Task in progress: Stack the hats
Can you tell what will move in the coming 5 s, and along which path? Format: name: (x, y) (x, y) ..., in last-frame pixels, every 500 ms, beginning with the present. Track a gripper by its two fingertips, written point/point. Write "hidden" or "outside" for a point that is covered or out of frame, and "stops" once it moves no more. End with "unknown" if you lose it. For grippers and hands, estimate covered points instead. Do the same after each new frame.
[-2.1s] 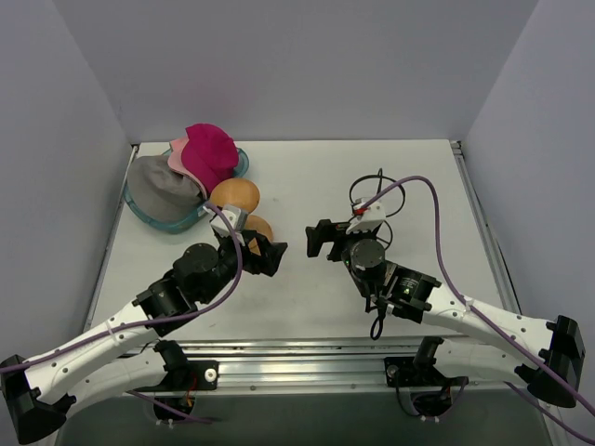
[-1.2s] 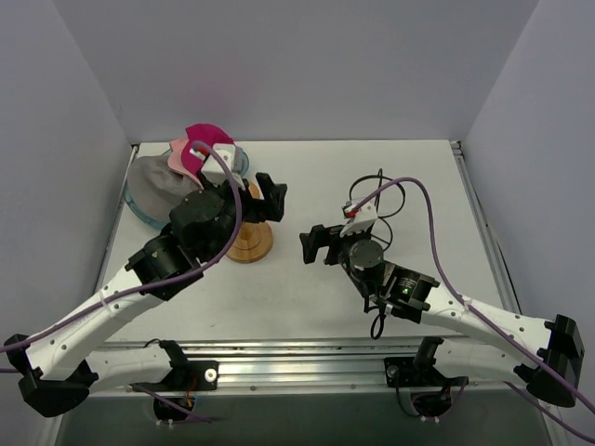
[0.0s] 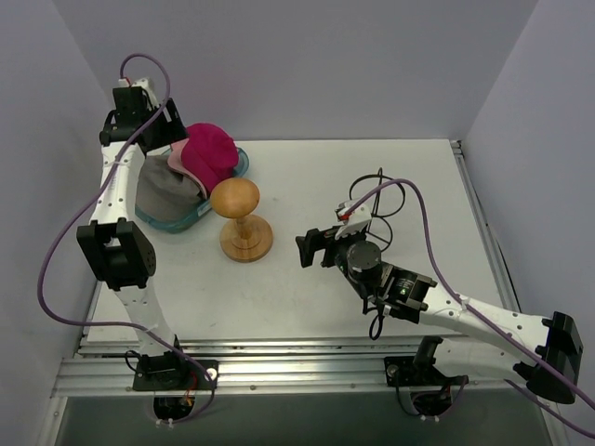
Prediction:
magenta baseball cap: (210, 156) (210, 156) (211, 156) (215, 154) (218, 153) (224, 142) (231, 107) (246, 109) (270, 129) (291, 147) (286, 153)
robot's left gripper: (163, 142)/(188, 133) (175, 154)/(196, 146) (186, 152)/(205, 145) (192, 153)/(208, 147) (202, 154)/(204, 153) (212, 141)/(212, 141) (210, 111)/(210, 111) (216, 102)/(216, 102) (243, 130)/(243, 130) (262, 170)/(263, 170) (259, 177)/(259, 177)
robot's right gripper: (298, 238)/(329, 228) (296, 240)/(327, 230) (293, 244)/(325, 233) (292, 244)/(324, 233) (292, 245)/(324, 233) (293, 245)/(325, 234) (293, 245)/(325, 233) (295, 244)/(327, 232) (301, 203)/(330, 203) (294, 187)/(320, 191) (275, 205)/(305, 203)

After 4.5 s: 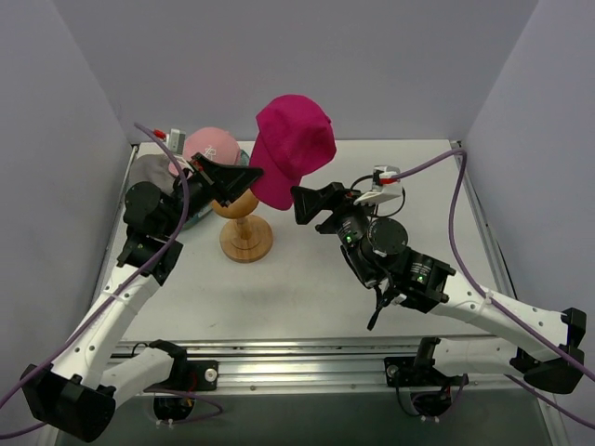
magenta baseball cap: (292, 147) (286, 153) (280, 159) (280, 168) (288, 189) (294, 194) (299, 195) (305, 196) (331, 191) (390, 177) (391, 177)
robot's left gripper: (261, 168)/(261, 168) (260, 177)/(260, 177) (251, 179)/(251, 179) (256, 185)/(256, 185) (263, 207)/(264, 207) (270, 208)/(270, 208) (276, 212)/(277, 212) (280, 217)/(280, 217) (276, 216)/(288, 222) (270, 224)/(290, 228) (266, 229)/(288, 239)
robot's right gripper: (294, 188)/(320, 191) (276, 204)/(305, 202) (276, 212)/(306, 209) (303, 210)/(332, 211) (301, 202)/(329, 205) (316, 167)/(340, 173) (302, 175)/(320, 178) (317, 180)/(317, 180) (337, 170)/(337, 170) (396, 160)/(396, 160) (400, 159)/(400, 159)

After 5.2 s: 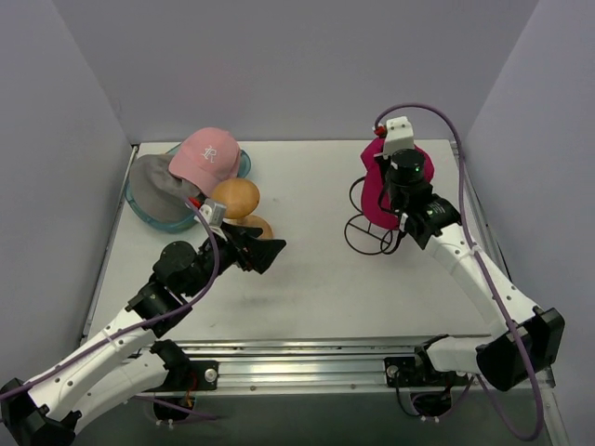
magenta baseball cap: (393, 179) (382, 188) (376, 197) (373, 206) stops
robot's left gripper: (263, 229)/(285, 240) (261, 229)/(284, 240) (258, 228)/(282, 238) (258, 228)/(282, 238) (257, 228)/(281, 238) (241, 227)/(266, 236) (234, 227)/(260, 234) stops
robot's right gripper: (393, 160)/(393, 160) (373, 166)/(373, 166) (376, 177)/(377, 176) (367, 180)/(371, 177) (357, 162)/(367, 160) (332, 176)/(342, 174) (339, 193)/(347, 191) (339, 195)/(346, 192) (337, 195)/(344, 192) (356, 173)/(367, 173) (383, 210)/(395, 214)

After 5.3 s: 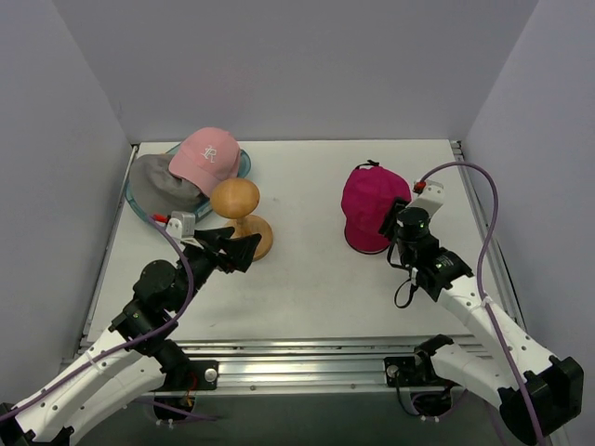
magenta baseball cap: (375, 205) (374, 205) (373, 204) (380, 199) (383, 193) (380, 190) (378, 189) (377, 189) (378, 189) (380, 192) (379, 196)
robot's right gripper: (388, 215)/(399, 218) (385, 221)/(395, 222) (381, 221)/(388, 222) (395, 212)/(395, 212) (397, 172)/(397, 172) (392, 175)/(392, 175) (389, 167)/(390, 167) (385, 167)/(391, 166) (383, 168)/(392, 166) (386, 169)/(397, 168) (361, 170)/(372, 167)

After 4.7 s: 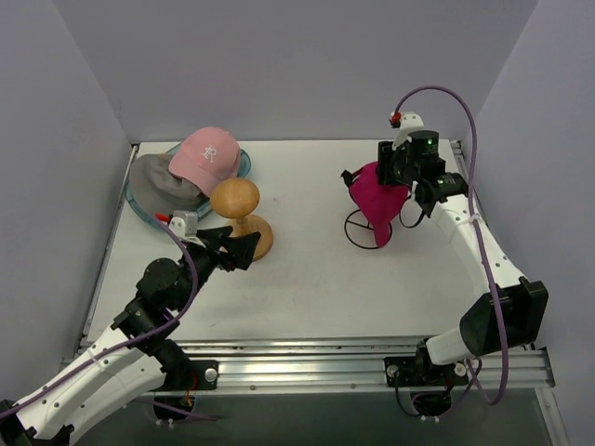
robot's right gripper: (377, 169)/(388, 168) (345, 166)/(356, 164) (335, 179)/(345, 176) (332, 184)/(341, 181) (329, 175)/(339, 171) (337, 177)/(348, 174) (333, 187)/(344, 184) (327, 195)/(338, 193) (324, 194)/(334, 192) (326, 176)/(339, 174) (331, 168)/(345, 167)

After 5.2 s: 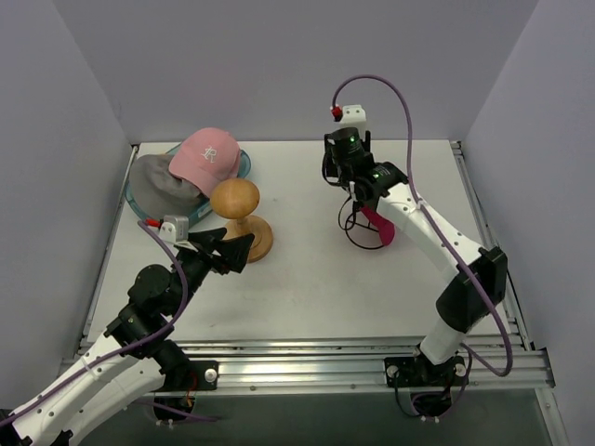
robot's left gripper: (226, 228)/(253, 233) (226, 228)/(253, 233) (226, 228)/(252, 233) (224, 227)/(251, 233) (222, 228)/(248, 233) (220, 228)/(247, 233) (220, 228)/(247, 233) (223, 230)/(249, 234) (202, 174)/(239, 169) (164, 147)/(196, 136) (184, 173)/(208, 160)
robot's right gripper: (337, 160)/(351, 159) (350, 192)/(362, 192) (357, 208)/(370, 208) (360, 208)/(372, 208) (363, 209)/(374, 209) (364, 209)/(371, 208) (358, 211)/(366, 210) (340, 204)/(353, 202) (318, 203)/(339, 199) (309, 225)/(335, 218) (314, 224)/(339, 216)

